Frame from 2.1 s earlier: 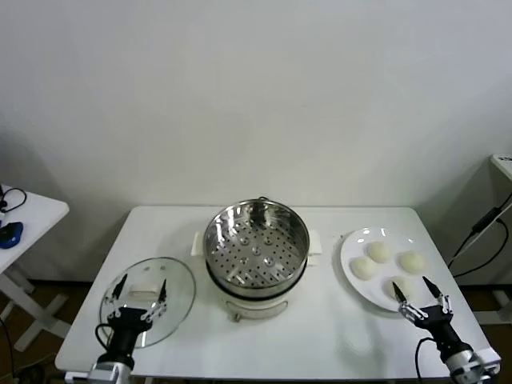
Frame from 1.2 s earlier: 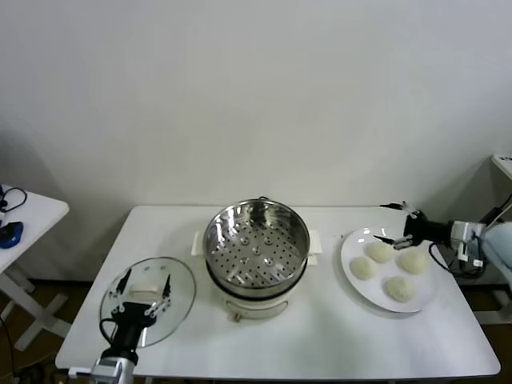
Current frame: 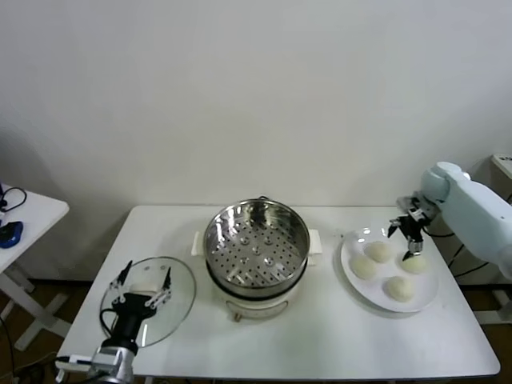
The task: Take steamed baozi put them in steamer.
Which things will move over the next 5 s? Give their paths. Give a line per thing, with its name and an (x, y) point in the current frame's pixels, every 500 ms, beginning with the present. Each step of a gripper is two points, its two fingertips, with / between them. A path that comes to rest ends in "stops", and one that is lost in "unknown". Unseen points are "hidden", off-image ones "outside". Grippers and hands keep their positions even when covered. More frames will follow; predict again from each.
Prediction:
white steamed baozi: (379, 251) (379, 251) (379, 251) (379, 251) (377, 243) (352, 214) (309, 197) (276, 207) (270, 216) (265, 225) (263, 228)
robot's right gripper: (385, 238)/(399, 262) (376, 240)/(389, 263) (375, 241)/(387, 263) (375, 243)/(385, 263) (370, 231)/(381, 251) (340, 199)/(356, 218) (286, 189)/(310, 203) (244, 216)/(271, 220) (243, 227)/(269, 229) (248, 230)/(273, 230) (248, 230)/(277, 230)

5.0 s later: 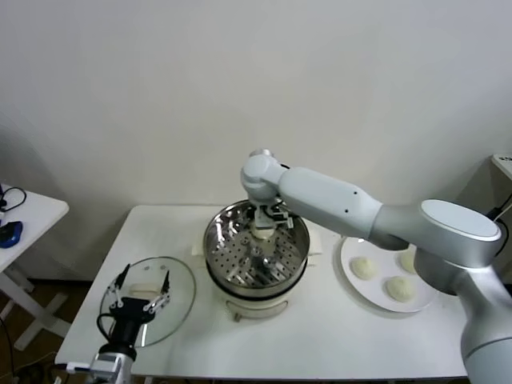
white steamed baozi: (363, 268) (363, 268) (363, 268) (363, 268) (363, 268) (363, 268) (363, 268) (362, 267) (346, 249) (320, 220) (293, 191)
robot's right gripper: (248, 230)/(277, 230) (261, 215)/(291, 219) (316, 204)/(340, 226) (351, 228)/(365, 255) (363, 249)/(375, 275) (362, 253)/(374, 278) (360, 258)/(371, 283) (359, 259)/(368, 281) (357, 251)/(365, 273) (336, 206)/(342, 228) (290, 178)/(295, 201)

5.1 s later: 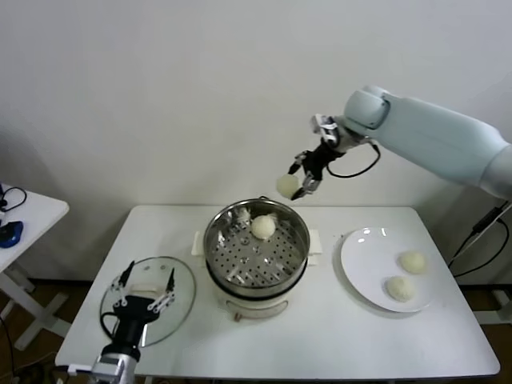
white steamed baozi: (288, 186) (258, 214) (234, 239) (234, 249) stops
robot's right gripper: (279, 181)/(283, 204) (238, 211)/(243, 234) (232, 235)/(238, 257) (232, 242)/(239, 264) (231, 236)/(241, 261) (264, 216)/(279, 242) (342, 222)/(359, 248) (379, 257)/(396, 285) (390, 270)/(406, 297) (392, 276)/(407, 303) (391, 278)/(403, 301)

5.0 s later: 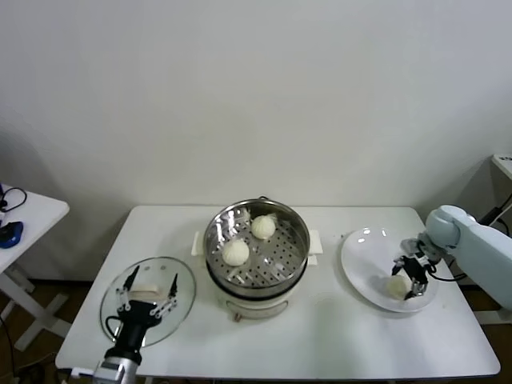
white steamed baozi: (399, 287) (369, 266) (338, 244) (307, 222) (283, 249) (266, 266) (260, 272) stops
robot's right gripper: (391, 278)/(403, 301) (384, 265)/(397, 287) (347, 213)/(367, 231) (289, 226)/(317, 232) (260, 260)/(288, 259) (249, 271)/(276, 267) (247, 278)/(274, 273) (240, 282)/(273, 276) (245, 268)/(278, 263) (258, 229)/(290, 237) (329, 206)/(352, 230)

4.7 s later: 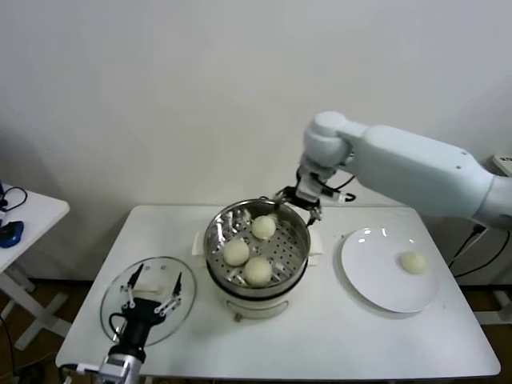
white steamed baozi: (413, 262) (413, 262) (413, 262) (413, 262) (413, 262) (413, 262) (414, 262) (408, 252) (367, 206) (314, 197) (289, 223)
robot's left gripper: (140, 267)/(177, 275) (143, 262)/(180, 270) (143, 264)/(180, 272) (147, 264)/(184, 273) (148, 265)/(184, 273) (148, 265)/(184, 273) (149, 265)/(186, 273) (150, 264)/(186, 272) (153, 261)/(190, 269) (162, 251)/(199, 260) (163, 249)/(199, 259)
robot's right gripper: (279, 215)/(309, 231) (359, 210)/(379, 235) (400, 234)/(416, 260) (408, 244)/(422, 269) (408, 250)/(421, 274) (409, 252)/(420, 276) (410, 254)/(419, 275) (404, 242)/(412, 263) (361, 197)/(366, 218) (313, 191)/(317, 212) (285, 217)/(290, 238)

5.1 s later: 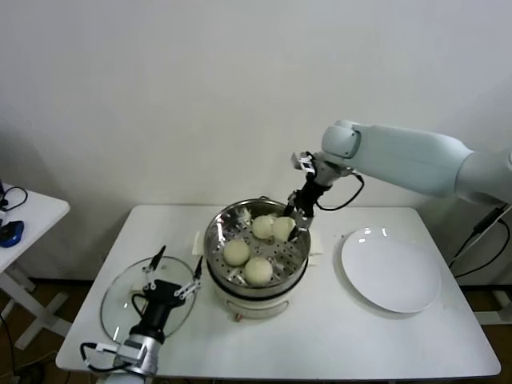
white steamed baozi: (284, 229) (283, 236) (282, 244) stops
robot's left gripper: (162, 249)/(198, 259) (163, 252)/(199, 261) (164, 251)/(199, 261) (164, 251)/(199, 261) (162, 251)/(197, 261) (153, 252)/(188, 260) (149, 249)/(186, 258) (144, 249)/(182, 260) (136, 250)/(167, 266) (140, 269)/(156, 290) (137, 276)/(145, 298)
robot's right gripper: (283, 222)/(288, 243) (281, 236)/(287, 257) (281, 237)/(287, 257) (279, 237)/(285, 258) (277, 233)/(284, 257) (273, 217)/(281, 243) (277, 195)/(280, 226) (302, 176)/(292, 207) (335, 174)/(311, 196) (369, 211)/(341, 222) (376, 225)/(347, 235)

